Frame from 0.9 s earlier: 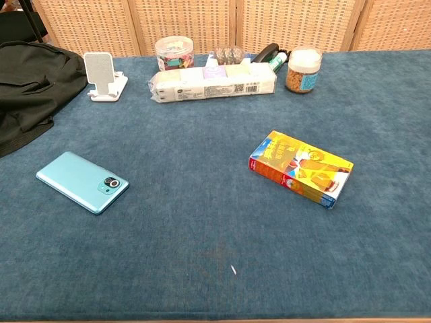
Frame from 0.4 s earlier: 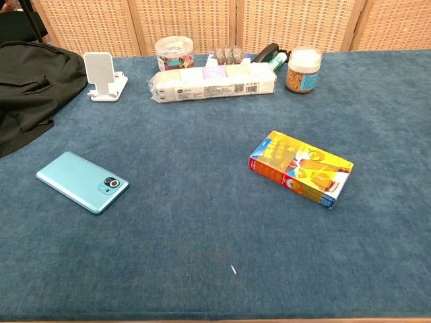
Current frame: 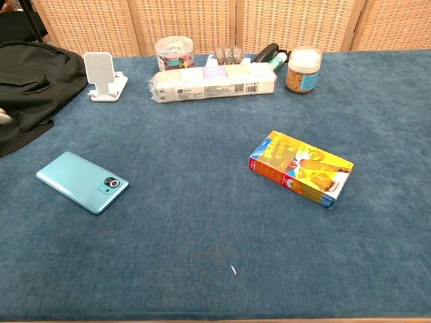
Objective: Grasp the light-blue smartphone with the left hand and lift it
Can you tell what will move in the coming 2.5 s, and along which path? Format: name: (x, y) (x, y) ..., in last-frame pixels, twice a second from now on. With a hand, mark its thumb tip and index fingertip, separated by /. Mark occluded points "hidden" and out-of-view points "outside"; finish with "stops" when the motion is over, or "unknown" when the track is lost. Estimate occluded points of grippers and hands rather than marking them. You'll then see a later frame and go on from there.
light-blue smartphone: (82, 182) (82, 182) (85, 181) (86, 180) (90, 161) (102, 149)
left robot hand: (0, 186)/(11, 120) (49, 197)/(86, 135) (71, 199)/(108, 141) (72, 197)/(102, 165) (71, 166)/(98, 157) (93, 133)/(110, 129)

